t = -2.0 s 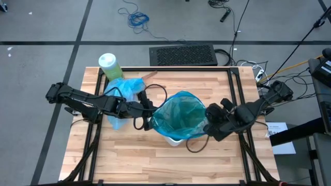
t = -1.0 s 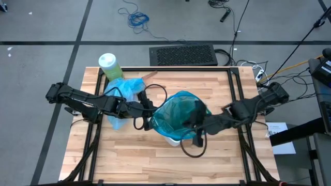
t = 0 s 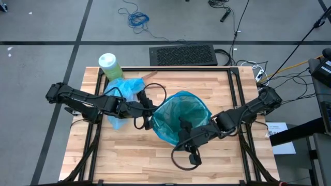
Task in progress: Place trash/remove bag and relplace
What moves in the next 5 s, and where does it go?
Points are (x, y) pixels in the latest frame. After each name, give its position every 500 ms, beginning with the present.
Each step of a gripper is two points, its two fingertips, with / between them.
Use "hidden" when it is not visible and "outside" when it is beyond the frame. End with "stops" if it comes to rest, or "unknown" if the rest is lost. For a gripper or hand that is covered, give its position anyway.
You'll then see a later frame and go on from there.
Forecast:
blue trash bag liner: (182, 118) (192, 108) (197, 110) (201, 111) (202, 113) (203, 113) (202, 113) (202, 113) (202, 113) (195, 114) (191, 114)
white plastic bin: (182, 120) (193, 112) (197, 112) (201, 113) (202, 114) (202, 115) (202, 115) (202, 115) (201, 115) (195, 115) (191, 116)
robot's left gripper: (160, 108)/(160, 108) (159, 104)/(159, 104) (170, 109)/(170, 109) (178, 118)/(178, 118) (178, 117)/(178, 117) (178, 117)/(178, 117) (176, 116)/(176, 116) (172, 111)/(172, 111) (170, 113)/(170, 114) (161, 107)/(161, 108) (161, 106)/(161, 107)
robot's right gripper: (175, 149)/(175, 149) (177, 135)/(177, 135) (176, 141)/(176, 141) (182, 134)/(182, 134) (207, 105)/(207, 105) (209, 100)/(209, 100) (207, 97)/(207, 97) (204, 99)/(204, 99) (191, 115)/(191, 115) (176, 116)/(176, 116) (166, 119)/(166, 119)

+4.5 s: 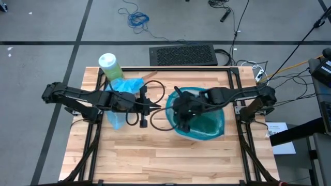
blue trash bag liner: (195, 114) (191, 114) (187, 115) (186, 113) (181, 106) (178, 106) (178, 106) (185, 117) (190, 125) stops
white plastic bin: (195, 115) (191, 116) (187, 116) (186, 115) (181, 108) (178, 107) (178, 109) (185, 119) (190, 126) stops
robot's left gripper: (161, 107)/(161, 108) (161, 106)/(161, 107) (163, 107)/(163, 108) (179, 115)/(179, 116) (174, 108)/(174, 109) (171, 107)/(171, 108) (170, 109)/(170, 110) (168, 110)/(168, 111) (159, 109)/(159, 109) (167, 123)/(167, 123) (161, 118)/(161, 118)
robot's right gripper: (176, 116)/(176, 116) (166, 119)/(166, 119) (193, 102)/(193, 102) (197, 102)/(197, 102) (198, 100)/(198, 100) (197, 93)/(197, 93) (200, 82)/(200, 82) (197, 94)/(197, 94) (200, 93)/(200, 93) (201, 92)/(201, 92) (207, 95)/(207, 95)

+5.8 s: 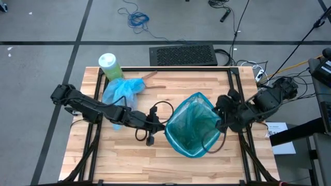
blue trash bag liner: (193, 125) (194, 125) (194, 125) (194, 126) (194, 126) (197, 126) (194, 130) (190, 133) (186, 135) (182, 135) (180, 132)
white plastic bin: (193, 126) (193, 126) (193, 126) (193, 127) (194, 127) (196, 127) (194, 131) (190, 133) (185, 135) (182, 135) (180, 132)
robot's left gripper: (168, 129)/(168, 129) (166, 126)/(166, 126) (166, 126)/(166, 126) (164, 127)/(164, 127) (164, 131)/(164, 131) (170, 132)/(170, 132) (169, 130)/(169, 130) (162, 123)/(162, 123) (162, 123)/(162, 123) (163, 120)/(163, 120) (161, 114)/(161, 114)
robot's right gripper: (212, 109)/(212, 109) (210, 99)/(210, 99) (198, 90)/(198, 90) (197, 95)/(197, 95) (207, 84)/(207, 84) (217, 95)/(217, 95) (205, 121)/(205, 121) (204, 117)/(204, 117) (214, 136)/(214, 136) (209, 143)/(209, 143) (201, 141)/(201, 141)

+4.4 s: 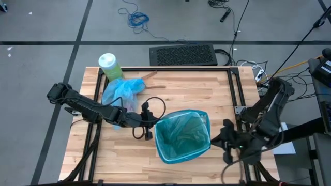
blue trash bag liner: (183, 136) (180, 132) (178, 129) (179, 128) (181, 126) (183, 120) stops
white plastic bin: (183, 136) (180, 133) (178, 130) (179, 129) (181, 126) (183, 121) stops
robot's left gripper: (162, 121)/(162, 121) (162, 116)/(162, 116) (147, 113)/(147, 113) (152, 140)/(152, 140) (158, 135)/(158, 135) (159, 125)/(159, 125) (151, 120)/(151, 120) (155, 104)/(155, 104) (164, 105)/(164, 105) (165, 105)/(165, 105) (158, 99)/(158, 99)
robot's right gripper: (210, 142)/(210, 142) (202, 142)/(202, 142) (201, 141)/(201, 141) (201, 140)/(201, 140) (201, 138)/(201, 138) (201, 137)/(201, 137) (211, 128)/(211, 128) (209, 110)/(209, 110) (207, 115)/(207, 115) (212, 120)/(212, 120) (207, 119)/(207, 119)

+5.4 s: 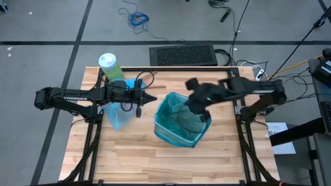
robot's left gripper: (157, 99)/(157, 99) (156, 102)/(156, 102) (156, 102)/(156, 102) (156, 102)/(156, 102) (156, 102)/(156, 102) (157, 100)/(157, 100) (156, 100)/(156, 100) (156, 101)/(156, 101) (157, 99)/(157, 99) (154, 110)/(154, 110) (161, 119)/(161, 119)
robot's right gripper: (185, 105)/(185, 105) (178, 108)/(178, 108) (179, 111)/(179, 111) (177, 117)/(177, 117) (178, 122)/(178, 122) (179, 119)/(179, 119) (179, 120)/(179, 120) (177, 114)/(177, 114) (191, 89)/(191, 89) (207, 94)/(207, 94) (214, 106)/(214, 106)

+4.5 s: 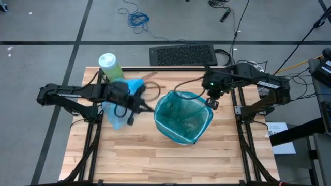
blue trash bag liner: (184, 117) (183, 115) (183, 113) stops
robot's left gripper: (154, 110)/(154, 110) (161, 119)/(161, 119) (158, 99)/(158, 99) (158, 110)/(158, 110) (162, 119)/(162, 119) (164, 113)/(164, 113) (153, 102)/(153, 102) (153, 113)/(153, 113) (156, 115)/(156, 115) (156, 108)/(156, 108) (157, 110)/(157, 110)
robot's right gripper: (207, 94)/(207, 94) (214, 106)/(214, 106) (205, 123)/(205, 123) (215, 110)/(215, 110) (205, 116)/(205, 116) (200, 124)/(200, 124) (204, 127)/(204, 127) (204, 136)/(204, 136) (201, 132)/(201, 132) (206, 115)/(206, 115) (200, 133)/(200, 133)

